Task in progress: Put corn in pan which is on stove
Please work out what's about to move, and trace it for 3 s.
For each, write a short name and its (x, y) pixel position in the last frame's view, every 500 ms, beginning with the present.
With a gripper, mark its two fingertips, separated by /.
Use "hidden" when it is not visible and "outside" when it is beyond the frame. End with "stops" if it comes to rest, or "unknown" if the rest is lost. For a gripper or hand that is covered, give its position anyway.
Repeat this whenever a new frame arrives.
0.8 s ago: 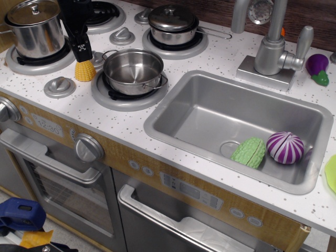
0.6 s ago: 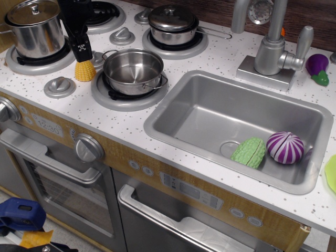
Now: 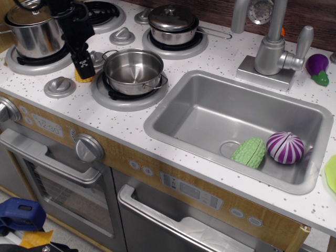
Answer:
yellow toy corn: (85, 72) (86, 69) (91, 54) (96, 39) (115, 30) (131, 55) (141, 70)
black robot gripper: (88, 77)/(83, 60) (87, 78)/(85, 66) (91, 64)/(89, 52) (96, 49)/(94, 38) (116, 41)/(113, 30) (134, 64)/(129, 54) (145, 78)/(138, 68)

